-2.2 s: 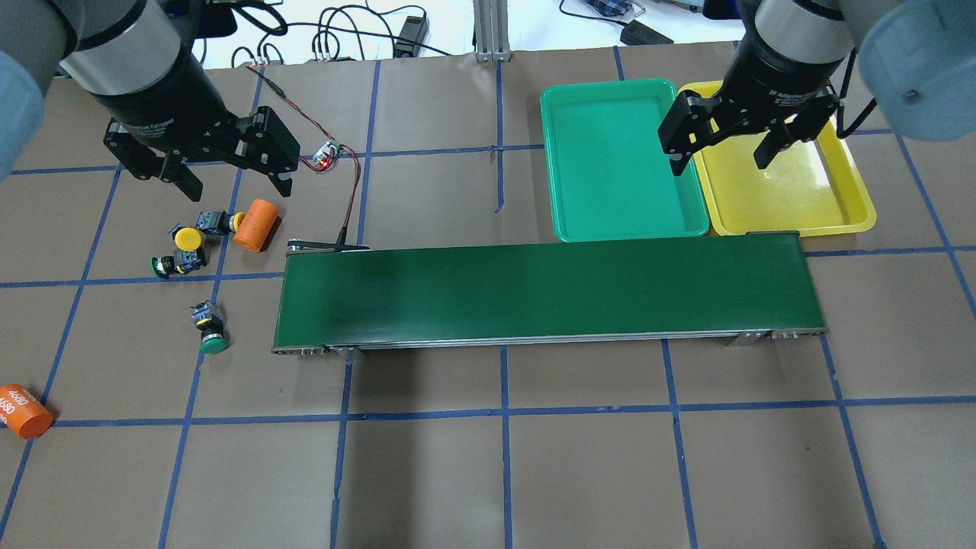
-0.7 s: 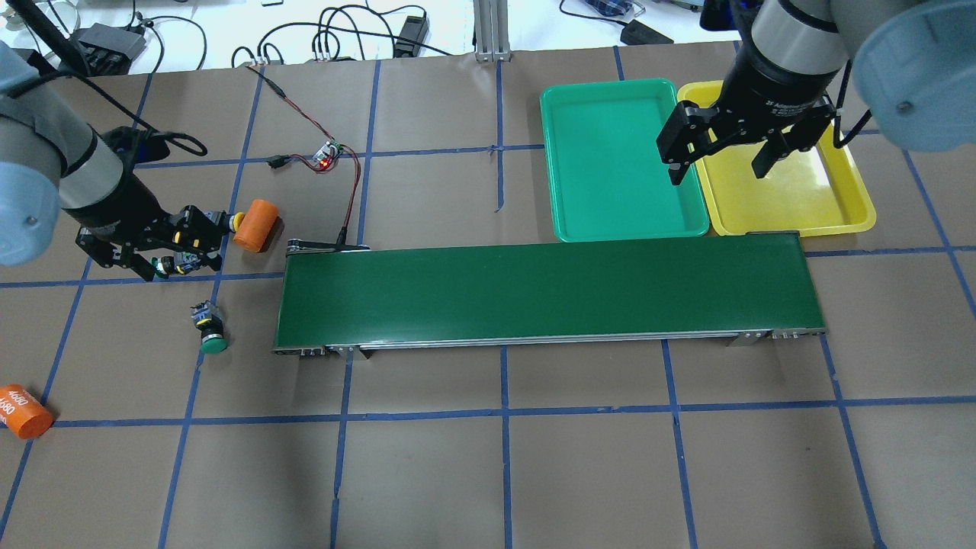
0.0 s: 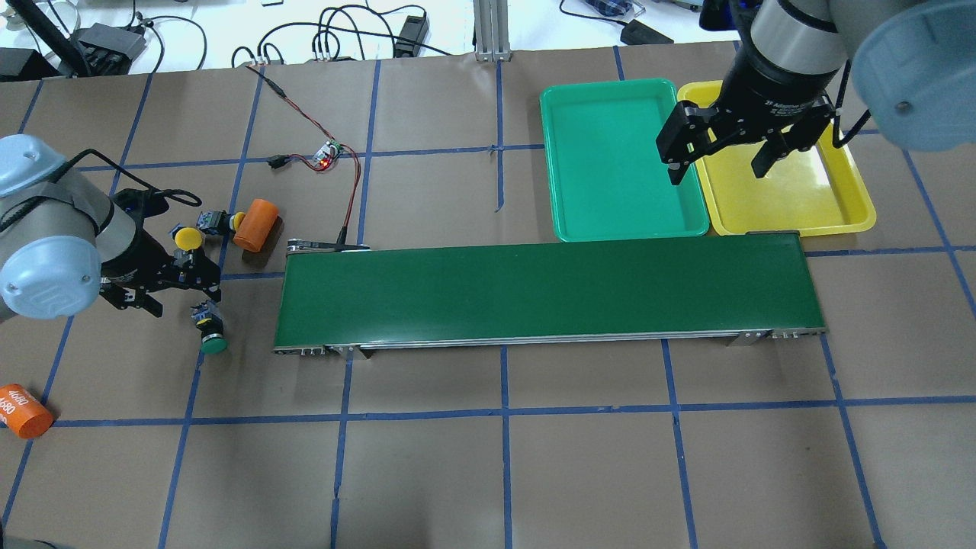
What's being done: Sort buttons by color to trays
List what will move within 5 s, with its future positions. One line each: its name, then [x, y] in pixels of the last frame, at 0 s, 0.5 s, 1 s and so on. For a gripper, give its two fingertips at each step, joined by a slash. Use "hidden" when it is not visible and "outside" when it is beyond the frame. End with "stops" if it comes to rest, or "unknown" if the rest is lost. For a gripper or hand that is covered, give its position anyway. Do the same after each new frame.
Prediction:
green push button: [209, 326] [208, 326] [206, 324] [237, 309] [271, 296] [324, 298] [358, 297] [371, 295] [384, 294] [397, 294] [409, 293]
robot's left gripper: [166, 313]/[220, 299] [182, 323]/[230, 310] [199, 317]/[218, 312] [215, 287]/[234, 288] [279, 278]/[296, 284] [334, 286]/[353, 286] [335, 276]/[374, 276] [264, 236]/[319, 237] [214, 218]/[262, 227] [222, 226]/[266, 236] [225, 243]/[268, 251]

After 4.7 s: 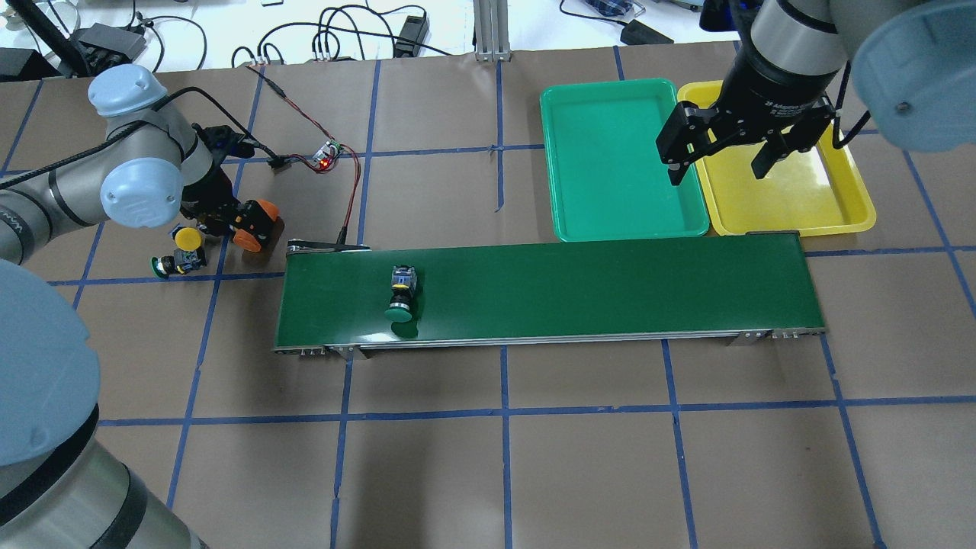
green push button: [401, 293] [414, 293] [426, 293] [440, 292] [453, 292] [467, 291] [481, 290] [495, 290] [509, 290] [522, 288] [536, 288]
plain orange cylinder: [256, 224] [256, 224] [255, 225] [261, 235] [267, 244] [322, 257] [370, 285] [382, 293] [395, 291] [409, 291] [423, 290]
robot's left gripper: [223, 234]/[267, 243] [231, 245]/[273, 251] [237, 244]/[263, 248] [229, 245]/[253, 247] [230, 256]/[248, 269] [300, 260]/[306, 284] [348, 280]/[349, 308] [343, 259]/[348, 309] [236, 259]/[255, 299] [99, 309]/[136, 327] [47, 341]/[91, 348]
robot's right gripper: [676, 178]/[752, 173] [676, 178]/[753, 173] [676, 178]/[753, 173] [677, 178]/[754, 173] [677, 179]/[753, 173] [677, 179]/[754, 173] [677, 179]/[754, 173] [678, 178]/[754, 173] [678, 177]/[755, 172] [688, 158]/[770, 151] [688, 153]/[773, 154]

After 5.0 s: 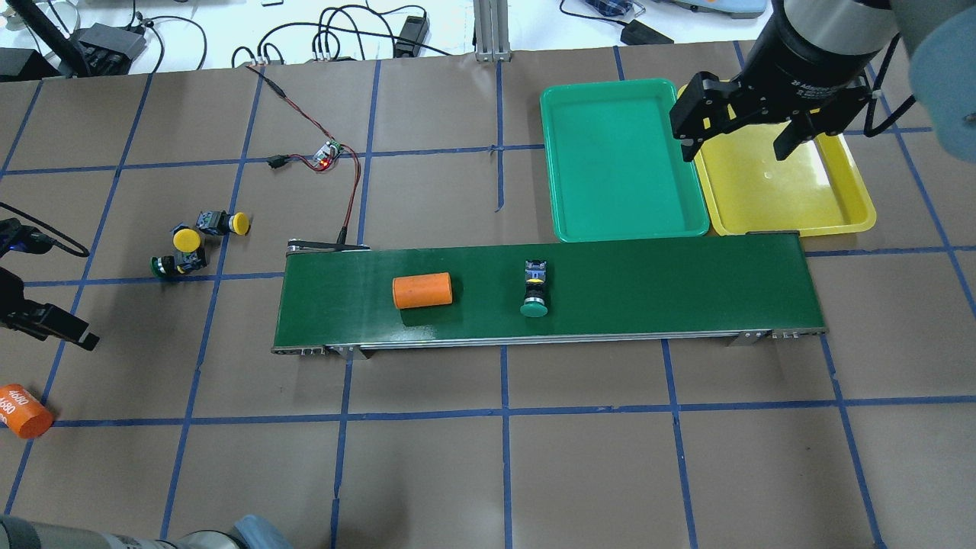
green push button: [535, 288] [548, 288] [562, 287] [576, 287] [590, 286] [604, 285] [618, 285] [632, 285] [646, 285] [660, 284] [668, 266]
plain orange cylinder: [422, 290] [435, 290] [449, 289] [463, 288] [477, 288] [491, 288] [504, 287] [517, 287] [531, 286] [544, 285] [556, 285]
orange cylinder marked 4680: [21, 410] [21, 410] [21, 410] [22, 411] [23, 410] [24, 385] [60, 318] [164, 275] [294, 271] [340, 287] [349, 293]
robot's left gripper: [51, 338]/[94, 346] outside/[40, 389] outside/[26, 398] outside/[35, 408] [10, 414]/[52, 398] [18, 403]/[44, 395] [39, 310]/[67, 307] [144, 276]/[177, 266] [288, 284]/[317, 266] [330, 301]/[354, 282] [307, 300]/[353, 268]
robot's right gripper: [688, 154]/[773, 153] [684, 149]/[768, 161] [684, 137]/[768, 145] [689, 134]/[773, 141] [671, 195]/[748, 202] [654, 261]/[721, 266] [645, 280]/[707, 285] [638, 270]/[698, 275] [636, 271]/[693, 276] [639, 277]/[684, 280] [654, 269]/[675, 270]

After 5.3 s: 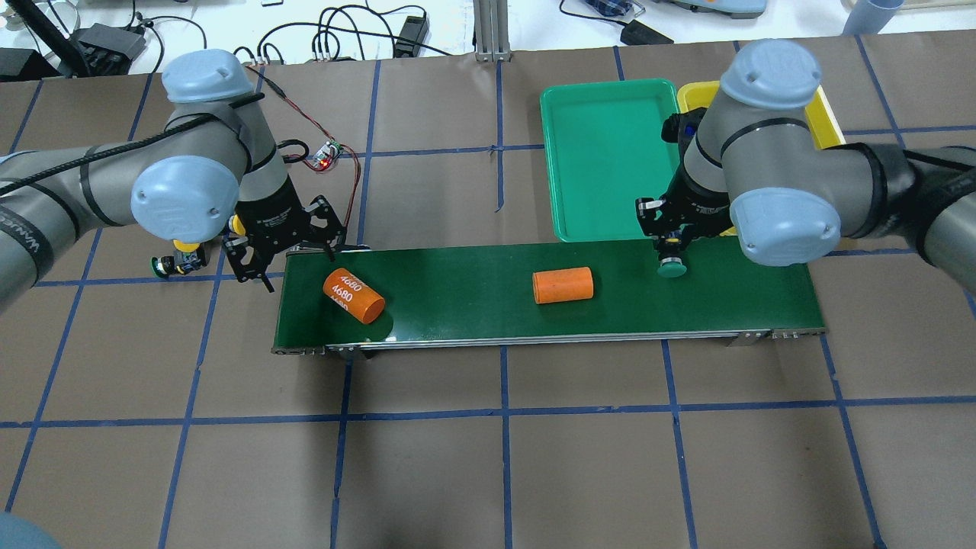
green push button: [671, 252] [672, 223] [672, 194] [671, 175] [666, 184] stops
plain orange cylinder: [563, 285] [576, 285] [589, 284] [602, 283] [616, 282] [629, 282] [643, 281] [658, 280] [671, 280] [685, 279] [698, 279]
orange cylinder marked 4680: [354, 296] [371, 290] [389, 285] [404, 281] [415, 283] [430, 283] [443, 283] [456, 282] [469, 281] [482, 281] [495, 281]
yellow push button: [185, 238] [185, 238] [185, 238] [185, 238] [185, 238] [187, 238] [188, 236] [207, 238] [265, 252] [322, 265] [345, 281]
robot's left gripper: [274, 287]/[328, 259] [179, 251]/[237, 233] [157, 232]/[210, 216] [167, 228]/[216, 213] [159, 241]/[207, 224] [181, 246]/[219, 230] [194, 243]/[210, 236] [197, 240]/[214, 232] [244, 256]/[262, 245] [315, 276]/[332, 264] [331, 291]/[347, 278]
robot's right gripper: [658, 242]/[679, 243] [676, 202]/[697, 203] [679, 179]/[700, 180] [661, 172]/[679, 172] [656, 174]/[681, 174] [656, 151]/[712, 152] [645, 138]/[716, 133] [660, 148]/[740, 141] [658, 154]/[738, 148] [658, 159]/[737, 153] [661, 161]/[741, 155]

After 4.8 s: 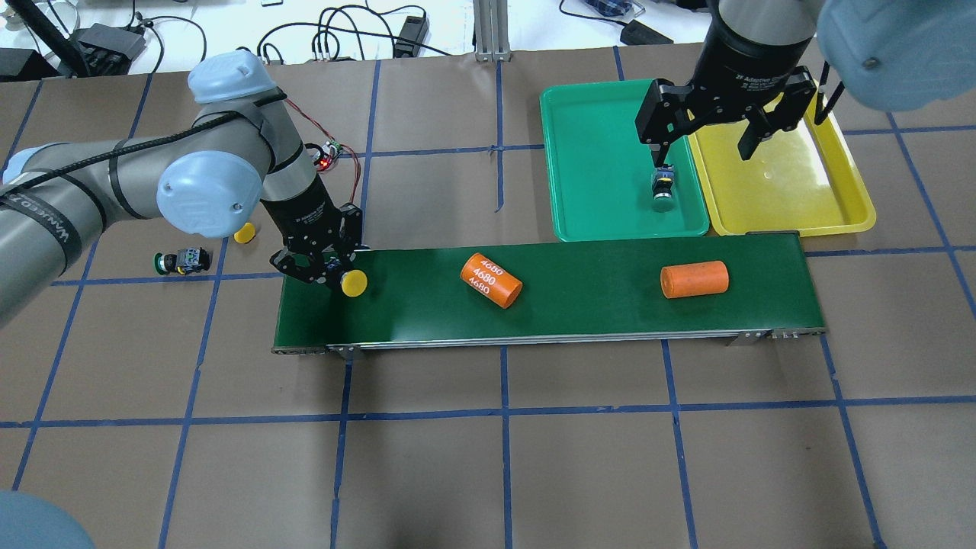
plain orange cylinder: [694, 279] [708, 278] [723, 278] [737, 276] [750, 276] [765, 275] [780, 275] [794, 274] [808, 273] [835, 277] [862, 281]
orange cylinder marked 4680: [491, 281] [504, 281] [518, 279] [532, 279] [544, 279] [558, 278] [572, 278] [587, 278] [599, 279] [611, 281] [622, 282]
yellow push button: [343, 276] [350, 291] [360, 297] [375, 297] [388, 296] [402, 296] [415, 296] [430, 296] [444, 294] [456, 294] [469, 293]
yellow push button: [232, 224] [232, 224] [232, 224] [232, 224] [232, 224] [232, 224] [232, 224] [231, 225] [238, 218] [268, 235] [299, 253]
robot's left gripper: [335, 288]/[350, 275] [296, 291]/[339, 261] [219, 245]/[274, 221] [198, 201]/[250, 194] [209, 214]/[258, 208] [206, 228]/[255, 221] [208, 232]/[254, 223] [224, 229]/[249, 223] [233, 223]/[259, 218] [283, 242]/[309, 248] [313, 254]/[329, 273]
robot's right gripper: [660, 160]/[739, 154] [663, 160]/[743, 154] [669, 157]/[751, 151] [672, 160]/[754, 154] [673, 160]/[756, 154] [674, 166]/[757, 160] [674, 171]/[758, 165] [677, 171]/[761, 165] [680, 174]/[763, 168] [700, 172]/[783, 166] [710, 170]/[793, 164]

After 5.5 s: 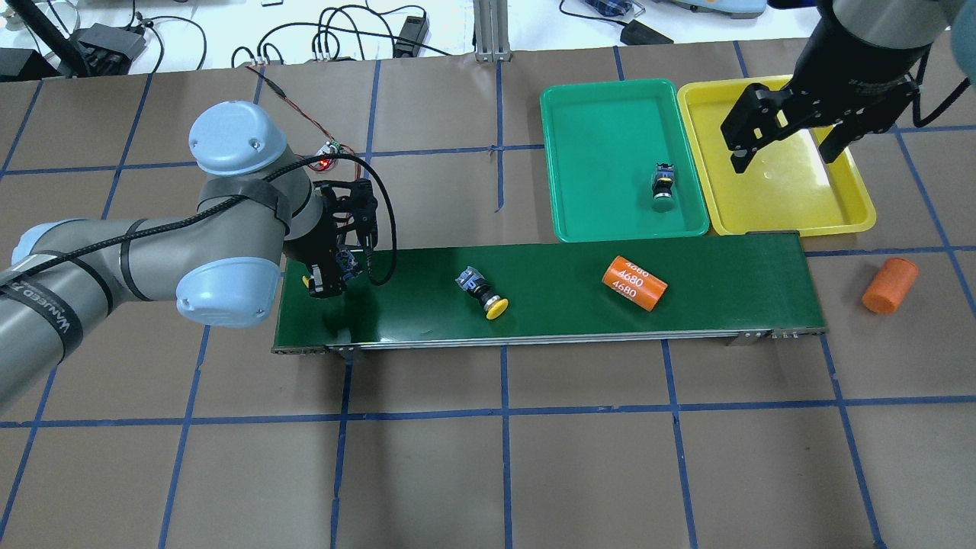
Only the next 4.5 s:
plain orange cylinder: [891, 285] [901, 292] [912, 299] [922, 306] stops
orange cylinder marked 4680: [634, 284] [647, 283] [660, 283] [674, 282] [687, 282] [700, 282] [713, 282] [727, 285] [740, 286] [743, 285]
yellow push button: [482, 293] [495, 292] [508, 292] [521, 291] [534, 291] [547, 291] [560, 291] [572, 290] [585, 289] [592, 288]
yellow push button: [331, 271] [346, 280] [360, 289] [375, 297] [387, 297] [399, 296] [411, 296] [423, 296] [435, 295] [442, 294]
small green push button: hidden hidden hidden [181, 262] [181, 262] [181, 262] [181, 262] [184, 259] [213, 252] [241, 249]
robot's left gripper: [339, 262]/[342, 289] [351, 280]/[350, 310] [340, 248]/[342, 302] [232, 210]/[257, 255] [179, 221]/[196, 263] [191, 228]/[199, 271] [184, 242]/[192, 282] [192, 256]/[195, 273] [211, 241]/[214, 260] [273, 249]/[279, 268]
robot's right gripper: [739, 166]/[821, 157] [756, 171]/[838, 159] [731, 190]/[808, 179] [705, 230]/[776, 221] [653, 254]/[723, 249] [636, 267]/[703, 262] [630, 275]/[692, 270] [634, 285]/[694, 276] [643, 300]/[696, 278] [657, 306]/[701, 272]

